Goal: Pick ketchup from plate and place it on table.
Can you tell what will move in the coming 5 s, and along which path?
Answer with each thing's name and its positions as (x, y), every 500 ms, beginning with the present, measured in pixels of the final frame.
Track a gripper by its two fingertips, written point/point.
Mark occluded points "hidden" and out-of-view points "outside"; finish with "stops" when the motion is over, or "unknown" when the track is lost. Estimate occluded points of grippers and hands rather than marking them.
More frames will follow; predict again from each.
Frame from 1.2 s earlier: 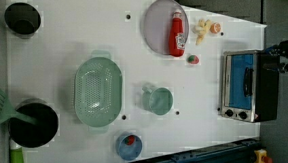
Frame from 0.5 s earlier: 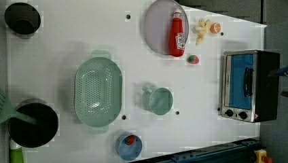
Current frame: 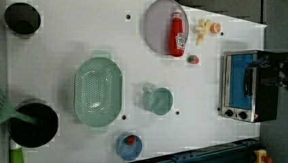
red ketchup bottle: (177, 35) (177, 35) (177, 35) (177, 35) (177, 35) (177, 35) (177, 34) (177, 33) (216, 31) (242, 44) (220, 69)
black robot gripper: (248, 65)/(263, 81) (218, 63)/(234, 73) (198, 51)/(213, 60) (187, 47)/(202, 54) (176, 43)/(191, 47) (173, 43)/(187, 46) (172, 44)/(184, 47) (170, 45)/(182, 47) (205, 44)/(216, 46) (228, 58)/(239, 60) (209, 81)/(220, 83)

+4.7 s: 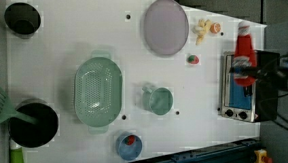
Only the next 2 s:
red ketchup bottle: (244, 56) (203, 78) (191, 79) (187, 79) (185, 78)
black robot gripper: (230, 70)/(241, 73) (193, 88)/(204, 90) (184, 87)/(195, 89) (204, 77)/(217, 86) (215, 72)/(229, 84)

